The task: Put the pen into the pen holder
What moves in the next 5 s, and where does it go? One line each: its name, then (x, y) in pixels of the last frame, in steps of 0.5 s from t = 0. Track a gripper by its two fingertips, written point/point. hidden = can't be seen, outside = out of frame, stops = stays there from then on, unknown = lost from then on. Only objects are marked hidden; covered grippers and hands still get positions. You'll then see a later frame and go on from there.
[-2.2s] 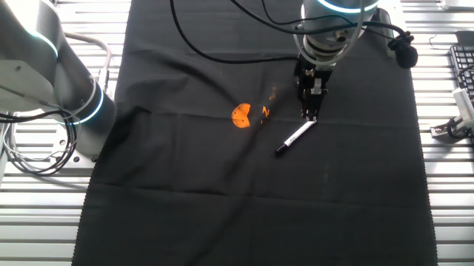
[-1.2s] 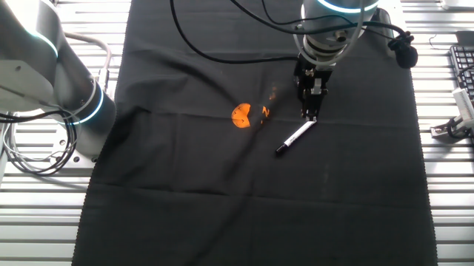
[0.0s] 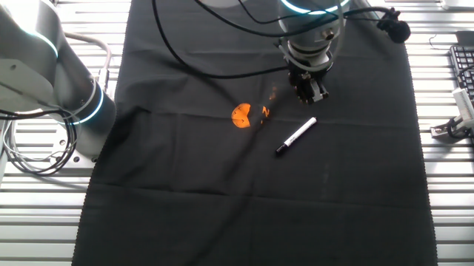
gripper: (301, 94)/(304, 100) (302, 97)/(302, 97) (303, 96)/(303, 96) (302, 96)/(302, 96) (301, 96)/(301, 96) (298, 104)/(298, 104) (297, 110)/(297, 110) (294, 116)/(294, 116) (293, 119)/(293, 119) (293, 125)/(293, 125) (292, 130)/(292, 130)

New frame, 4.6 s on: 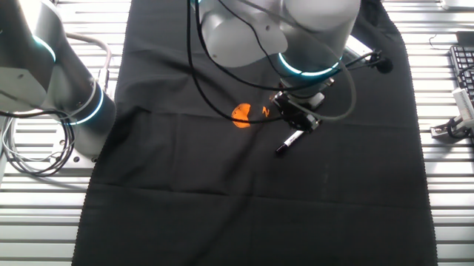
gripper: (293, 127)/(293, 127) (292, 132)/(292, 132) (291, 132)/(291, 132) (288, 134)/(292, 137) (287, 136)/(293, 140) (286, 138)/(292, 143) (286, 140)/(292, 144) stops

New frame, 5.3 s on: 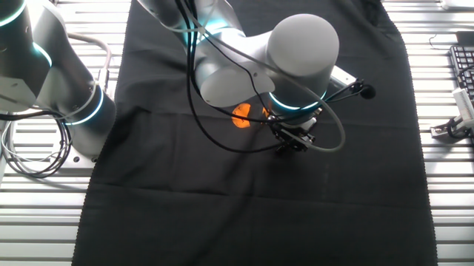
white marker pen with black cap: (296, 136) (296, 136) (296, 136) (298, 135) (300, 130) (301, 123) (301, 117) (302, 107) (303, 99) (302, 90) (301, 83)
gripper: (285, 143)/(291, 147) (286, 143)/(290, 146) (286, 143)/(290, 146) (288, 143)/(292, 146) (291, 138)/(294, 141) (293, 131)/(297, 134) (293, 125)/(297, 128) (294, 116)/(298, 119) (293, 106)/(297, 109) (294, 100)/(298, 102) (292, 92)/(297, 94)

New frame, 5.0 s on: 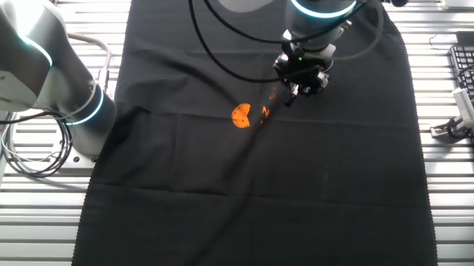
white marker pen with black cap: (301, 83) (299, 79) (297, 76) (297, 74) (298, 71) (300, 69) (303, 67) (305, 65) stops
gripper: (292, 92)/(297, 94) (291, 87)/(295, 89) (291, 85)/(295, 87) (291, 83)/(295, 85) (291, 80)/(295, 82) (292, 78)/(296, 80) (297, 74)/(301, 77) stops

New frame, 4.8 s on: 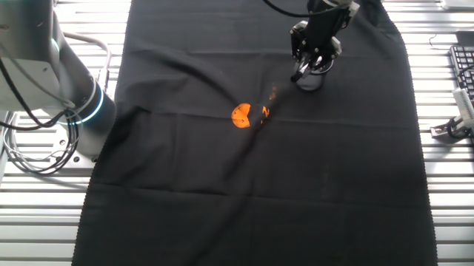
white marker pen with black cap: (306, 65) (306, 65) (307, 64) (308, 64) (308, 64) (309, 64) (309, 64) (315, 70) stops
gripper: (298, 73)/(302, 76) (298, 73)/(302, 75) (300, 72)/(304, 74) (300, 71)/(304, 74) (301, 70)/(305, 72) (301, 70)/(305, 73) (301, 70)/(305, 73) (300, 70)/(306, 73) (299, 70)/(306, 74) (289, 80)/(295, 84) (278, 88)/(285, 93)

